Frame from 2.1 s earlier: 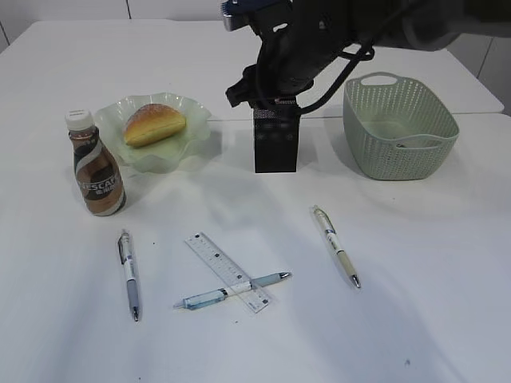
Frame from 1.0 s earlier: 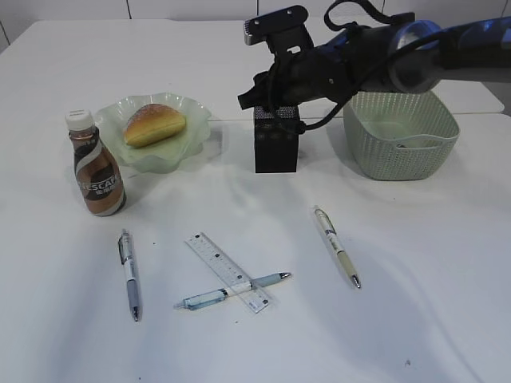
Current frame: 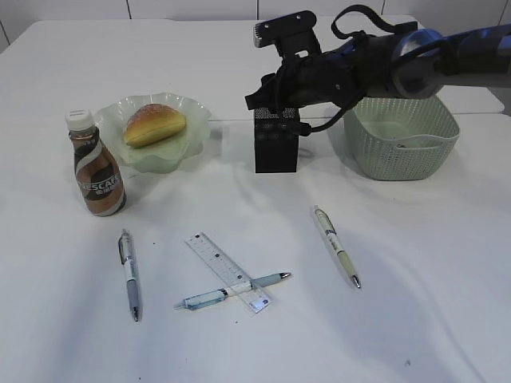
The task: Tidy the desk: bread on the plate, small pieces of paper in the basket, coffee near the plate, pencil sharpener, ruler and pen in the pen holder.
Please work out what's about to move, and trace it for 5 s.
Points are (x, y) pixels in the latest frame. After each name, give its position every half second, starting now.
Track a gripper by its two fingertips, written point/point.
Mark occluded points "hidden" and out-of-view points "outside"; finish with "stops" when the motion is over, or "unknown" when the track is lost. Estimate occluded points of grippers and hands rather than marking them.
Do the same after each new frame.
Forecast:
robot's right gripper: (266, 98)/(285, 91) (268, 105)/(291, 97) (270, 105)/(294, 99) (282, 90)/(309, 86) (294, 106)/(317, 103) (255, 110)/(279, 107) (216, 191)/(248, 180) (208, 233)/(239, 217) (213, 263)/(243, 244) (205, 269)/(239, 248) (201, 271)/(234, 250)

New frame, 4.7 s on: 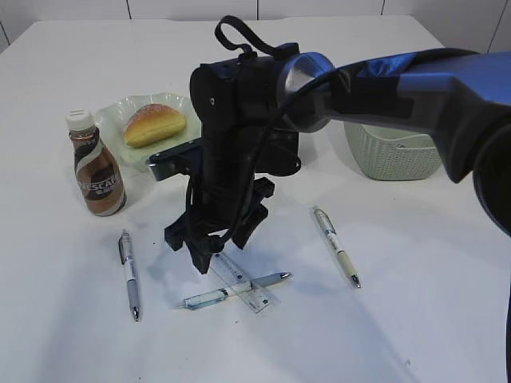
clear plastic ruler: (228, 272) (228, 272) (230, 271) (231, 271) (232, 270) (235, 269) (229, 253) (221, 227) (225, 176) (241, 84) (257, 25)
robot's right gripper: (201, 265)/(235, 244) (205, 274)/(237, 253) (210, 280)/(241, 258) (215, 278)/(243, 258) (222, 274)/(240, 261) (223, 274)/(239, 261) (226, 274)/(243, 261) (209, 238)/(226, 226) (208, 179)/(227, 167) (219, 73)/(242, 61) outside

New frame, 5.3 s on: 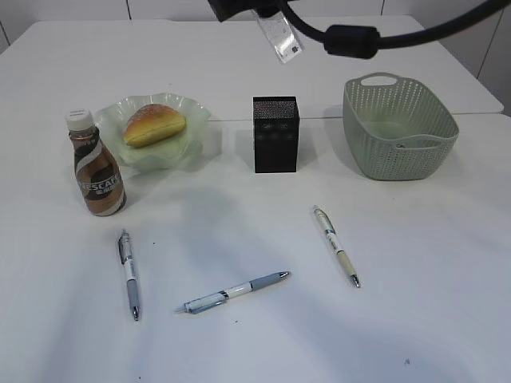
clear plastic ruler: (266, 14) (261, 25) (262, 35) (254, 45) (262, 50) (264, 61) (266, 72) (267, 87) (267, 102) (268, 117) (268, 119)
robot's right gripper: outside (251, 2)/outside (258, 38)/(276, 32) (248, 46)/(265, 39) (261, 55)/(277, 48) (263, 70)/(278, 63) (264, 77)/(279, 71) (268, 85)/(284, 79) (271, 95)/(291, 89) (277, 100)/(299, 94) (293, 66)/(318, 64)

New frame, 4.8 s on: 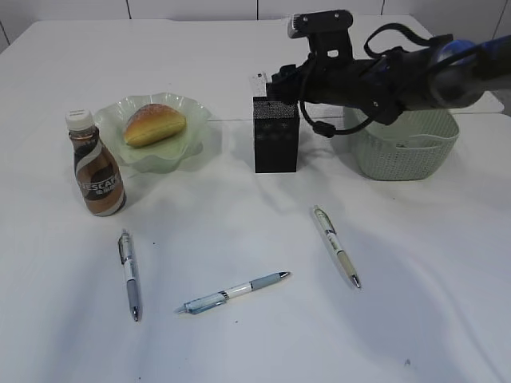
robot's right gripper: (281, 79)/(305, 75) (300, 63)/(328, 60) (315, 117)/(345, 110) (338, 175)/(368, 164) (315, 208)/(344, 200) (316, 226)/(343, 218) (316, 238)/(343, 230) (316, 240)/(343, 232) (311, 241)/(338, 234) (314, 246)/(342, 239) (321, 253)/(348, 246)

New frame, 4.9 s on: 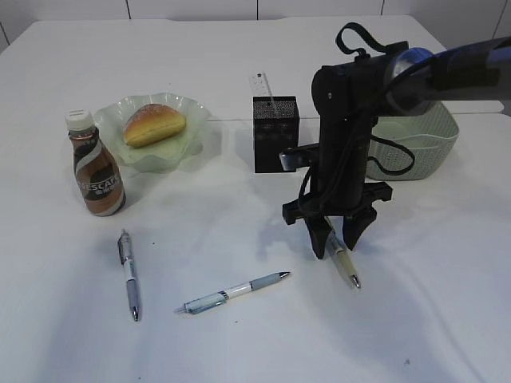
white pen with beige grip: (337, 247) (337, 247) (337, 247) (337, 247) (330, 234) (318, 211) (307, 122) (301, 104) (280, 64) (261, 36) (269, 66)
robot's right gripper: (319, 254)/(347, 246) (322, 253)/(348, 246) (331, 251)/(346, 246) (330, 253)/(346, 248) (332, 252)/(338, 250) (316, 217)/(322, 216) (307, 130)/(313, 129) (300, 111)/(305, 110) (278, 42)/(284, 41) (263, 48)/(268, 47) (275, 75)/(280, 73)

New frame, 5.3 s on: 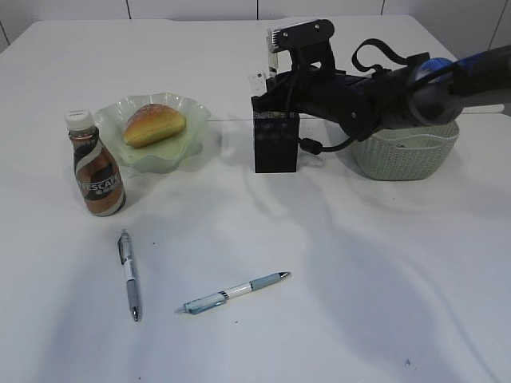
white pen with beige grip: (274, 85) (272, 96) (270, 124) (270, 124) (270, 124) hidden (270, 124) (270, 124) (270, 124) hidden hidden
robot's right gripper: (274, 88)/(279, 87) (270, 92)/(284, 88) (269, 95)/(286, 89) (290, 78)/(308, 69) (293, 134)/(309, 122) (276, 218)/(280, 198) (241, 240)/(243, 220) (245, 239)/(249, 208) (249, 255)/(240, 224) (234, 291)/(223, 258) (238, 301)/(226, 269)

